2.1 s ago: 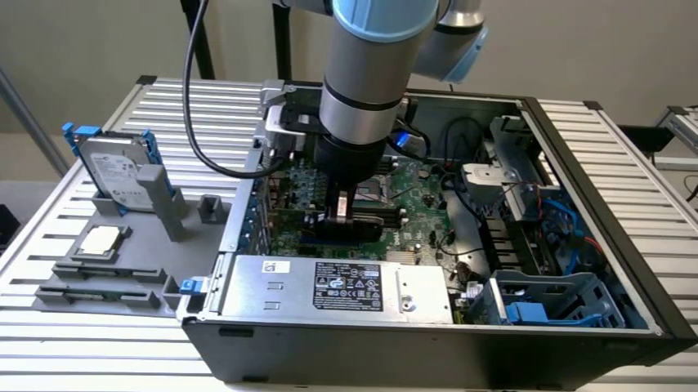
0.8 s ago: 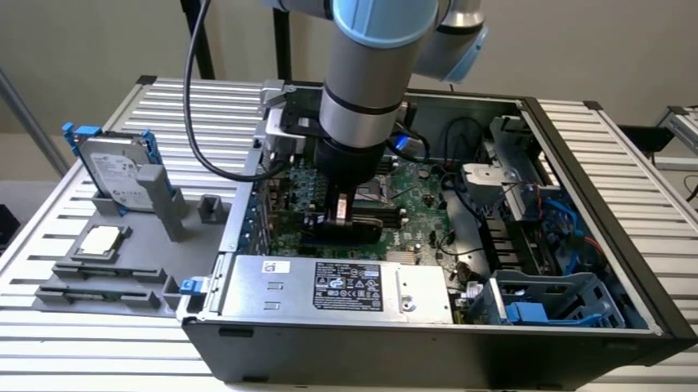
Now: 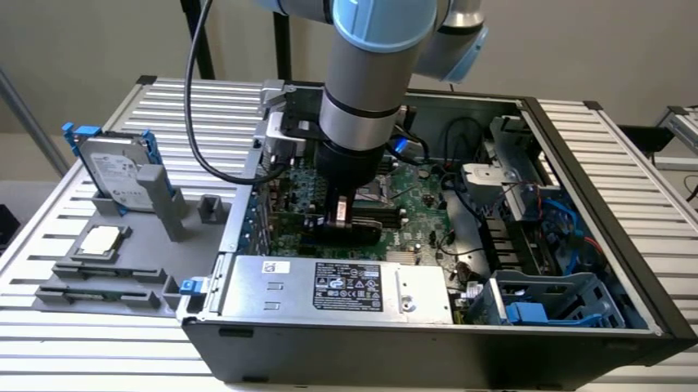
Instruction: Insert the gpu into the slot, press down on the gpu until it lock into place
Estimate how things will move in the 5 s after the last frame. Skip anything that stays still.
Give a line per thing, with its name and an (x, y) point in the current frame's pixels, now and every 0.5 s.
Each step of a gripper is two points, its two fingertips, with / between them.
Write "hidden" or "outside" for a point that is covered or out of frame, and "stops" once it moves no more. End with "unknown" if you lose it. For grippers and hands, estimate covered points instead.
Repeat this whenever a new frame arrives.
gripper: (331, 220)/(331, 230) (331, 220)/(331, 230) (331, 208)/(331, 226) (332, 197)/(331, 215) (327, 194)/(327, 203) (318, 197)/(318, 197) (307, 196)/(307, 196) (299, 195)/(299, 196) (287, 197)/(287, 197) (278, 198)/(278, 199) (277, 199)/(277, 200)

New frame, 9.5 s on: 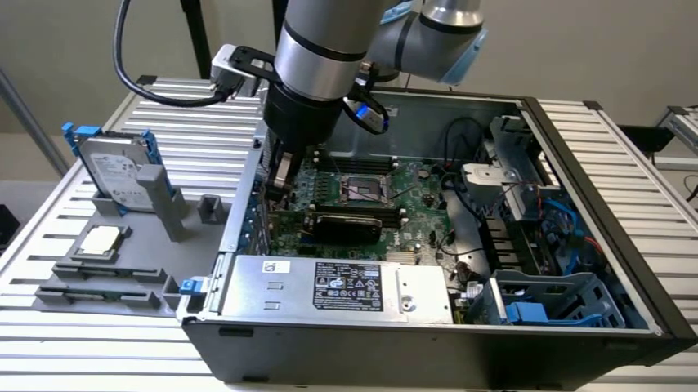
gripper: (276, 193)/(275, 194) (275, 193)/(275, 193) (273, 193)/(273, 193) (273, 192)/(273, 193) (273, 192)/(272, 192) (272, 192)/(272, 192) (271, 193)/(271, 193) (271, 193)/(271, 194) (274, 187)/(274, 187) (282, 186)/(281, 186) (294, 188)/(294, 188)

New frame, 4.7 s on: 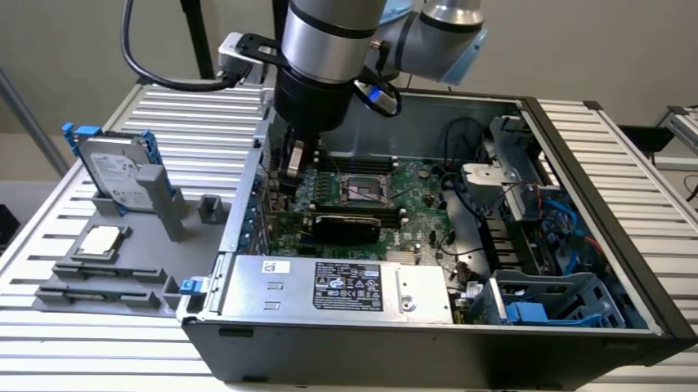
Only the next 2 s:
gripper: (287, 187)/(286, 187) (299, 189)/(299, 189) (312, 190)/(312, 190) (326, 191)/(326, 191) (328, 191)/(328, 191)

